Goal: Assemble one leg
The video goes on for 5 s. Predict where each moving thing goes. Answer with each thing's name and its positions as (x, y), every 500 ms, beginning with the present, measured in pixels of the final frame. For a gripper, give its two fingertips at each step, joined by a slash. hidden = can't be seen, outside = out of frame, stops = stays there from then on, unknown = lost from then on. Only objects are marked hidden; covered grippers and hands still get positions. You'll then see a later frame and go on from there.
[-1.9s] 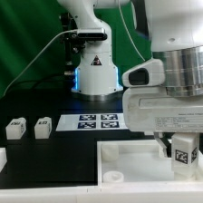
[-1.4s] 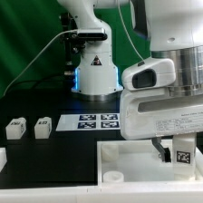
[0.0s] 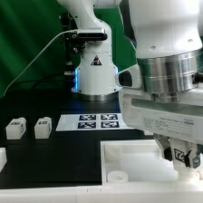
white table leg with tags: (185, 156) (187, 156) (188, 155) (188, 155) (187, 155) (186, 154) (186, 154) (186, 154) (193, 154) (189, 155) (189, 155)
gripper: (174, 161)/(191, 165) (176, 156)/(181, 163) (174, 153)/(193, 166) (181, 146)/outside (173, 152)/outside (166, 154)/outside (179, 153)/(197, 154) (183, 152)/(196, 156) (196, 153)/(200, 159) (191, 148)/outside (182, 147)/outside

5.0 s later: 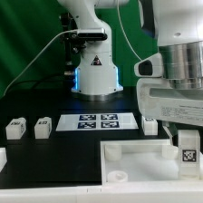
white table leg with tags: (189, 155) (189, 156) (188, 156) (187, 154) (186, 155) (185, 155) (185, 155) (187, 155) (187, 156) (188, 156) (189, 157)
gripper: (182, 147)/outside (183, 149)/outside (201, 151)/outside outside (200, 151)/(201, 151) (180, 151)/outside (171, 151)/outside (174, 148)/outside (184, 149)/(201, 152) (189, 148)/(201, 155) (198, 149)/(200, 157)

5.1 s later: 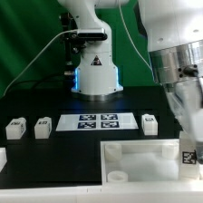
white table leg with tags: (189, 157) (189, 157) (189, 157) (189, 157) (189, 156) (190, 157) (190, 157) (189, 157) (187, 157) (185, 157) (187, 157)
gripper: (197, 149)/(201, 157) (177, 145)/outside (174, 150)/outside (182, 149)/(200, 152) (187, 149)/(196, 155) (190, 148)/(197, 157) (187, 145)/outside (172, 150)/outside (164, 155)/outside (177, 152)/(196, 153) (183, 151)/(198, 155)

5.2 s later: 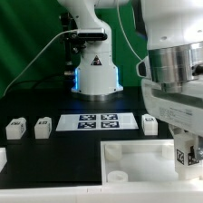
gripper: (187, 151)/(197, 157) (196, 152)/(196, 159) (195, 150)/(199, 161) (182, 148)/outside (171, 151)/outside (173, 151)/outside (185, 150)/outside (189, 150)/(201, 157) (196, 151)/(197, 159) (195, 147)/(199, 164) outside

